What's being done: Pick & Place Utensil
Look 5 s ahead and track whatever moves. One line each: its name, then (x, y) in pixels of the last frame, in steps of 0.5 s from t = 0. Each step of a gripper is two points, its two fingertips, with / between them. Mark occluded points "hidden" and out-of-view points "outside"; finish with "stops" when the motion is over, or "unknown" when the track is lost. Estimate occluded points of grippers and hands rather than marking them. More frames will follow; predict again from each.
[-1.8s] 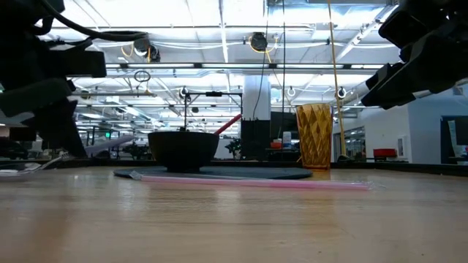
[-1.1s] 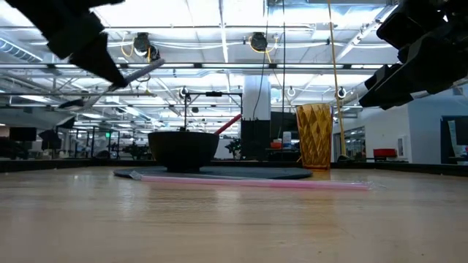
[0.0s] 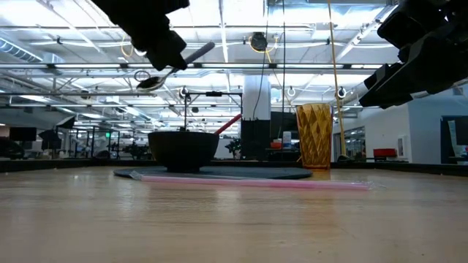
spoon with purple handle: (175, 68) (185, 81) (195, 94) (203, 106) (203, 112) (203, 118) (203, 124) (202, 128) (201, 131) (201, 135) (203, 140)
robot's left gripper: (183, 63)/(185, 65) (194, 69)/(196, 72) (207, 88)/(209, 91) (210, 99)/(212, 102) (206, 110)/(208, 113) (206, 112)/(209, 116) (210, 118)/(212, 121) (210, 121)/(212, 124) (204, 127)/(207, 130) (205, 128)/(207, 131) (203, 123)/(207, 129)
robot's right gripper: (369, 98)/(357, 105) (370, 98)/(357, 105) (371, 100)/(358, 107) (376, 111)/(363, 118) (375, 108)/(362, 115) (372, 101)/(360, 109) stops

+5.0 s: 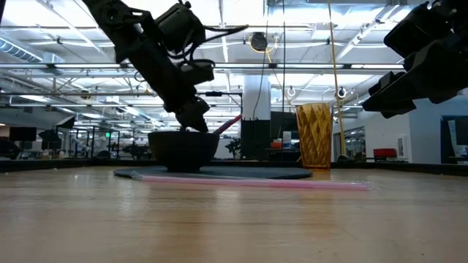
robot's left gripper: (203, 123)/(207, 129) (197, 69)/(201, 71) (174, 25)/(172, 23) (158, 9)/(153, 2) (167, 22)/(163, 16) (174, 50)/(171, 45) (172, 52)/(167, 47) (172, 55)/(167, 48) (171, 60)/(166, 54) stops
robot's right gripper: (372, 101)/(360, 109) (372, 101)/(360, 109) (370, 94)/(357, 102) (363, 69)/(350, 79) (347, 66)/(337, 74) (320, 59)/(317, 62) (311, 70)/(312, 70) (310, 96)/(310, 96) (312, 108)/(312, 109) (316, 118)/(316, 118) (319, 120)/(318, 120)

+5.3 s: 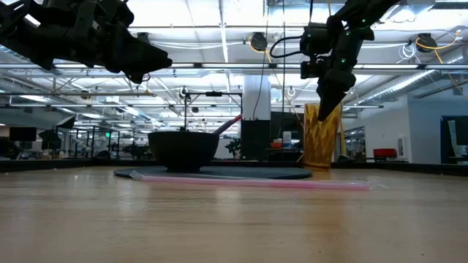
amber plastic cup: (320, 136) (320, 136) (317, 127) (293, 102) (282, 109) (270, 112) (263, 117) (264, 123) (264, 127) stops
robot's right gripper: (319, 120)/(319, 120) (320, 121)/(319, 121) (319, 111)/(319, 111) (298, 82)/(298, 83) (289, 78)/(288, 78) (281, 102)/(281, 103) (270, 98)/(270, 98) (266, 109)/(266, 109) stops

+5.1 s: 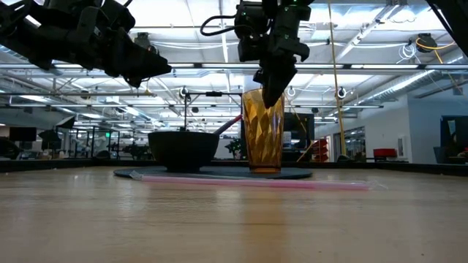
pink wrapped straw: (253, 182) (253, 182) (253, 182) (253, 182) (253, 182) (253, 182) (253, 182) (250, 182) (244, 182) (258, 182) (334, 183)
robot's left gripper: (171, 67)/(167, 62) (171, 67)/(167, 62) (171, 66)/(167, 60) (171, 65)/(167, 60) (166, 73)/(162, 67) (158, 77)/(152, 71) (149, 89)/(142, 83) (149, 88)/(142, 81) (149, 85)/(142, 79) (149, 85)/(142, 78) (151, 80)/(144, 73)
robot's right gripper: (270, 108)/(267, 110) (271, 99)/(267, 102) (270, 81)/(267, 83) (276, 23)/(272, 29) (241, 39)/(238, 48) (199, 76)/(199, 90) (209, 147)/(212, 153) (203, 175)/(207, 176) (228, 190)/(228, 190) (258, 200)/(258, 200) (355, 188)/(355, 188)

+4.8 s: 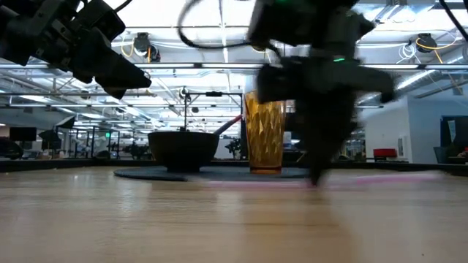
pink wrapped straw: (317, 182) (361, 184) (361, 184) (361, 184) (361, 184) (361, 184) (361, 184) (360, 173) (356, 148) (345, 118) (308, 74)
robot's left gripper: (150, 82)/(144, 75) (152, 77)/(146, 70) (152, 77)/(145, 70) (152, 77)/(145, 70) (151, 77)/(144, 69) (151, 77)/(144, 69) (151, 77)/(144, 69) (151, 77)/(144, 69) (151, 76)/(144, 69) (151, 76)/(144, 69) (152, 73)/(145, 65)
robot's right gripper: (312, 197)/(312, 197) (360, 192)/(359, 192) (353, 188)/(344, 188) (282, 158)/(277, 163) (279, 189)/(275, 191) (304, 199)/(301, 198) (302, 199)/(301, 199) (308, 201)/(308, 201) (297, 192)/(297, 192) (264, 93)/(264, 93) outside

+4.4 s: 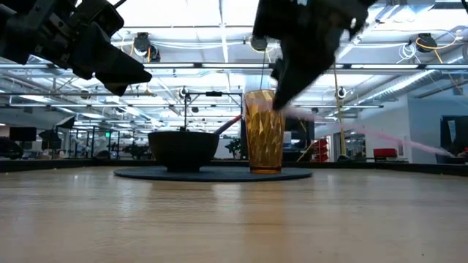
pink wrapped straw: (352, 127) (316, 83) (279, 38) (254, 29) (256, 37) (267, 52) (271, 74) (268, 88) (274, 94) (273, 97) (276, 98)
robot's left gripper: (151, 76)/(144, 69) (152, 73)/(145, 65) (153, 71)/(146, 64) (154, 69)/(146, 61) stops
robot's right gripper: (271, 117)/(271, 117) (250, 8)/(250, 8) outside outside outside outside (264, 22)/(264, 22) (259, 40)/(259, 40) (268, 47)/(268, 47) (268, 45)/(268, 49) (274, 34)/(274, 41)

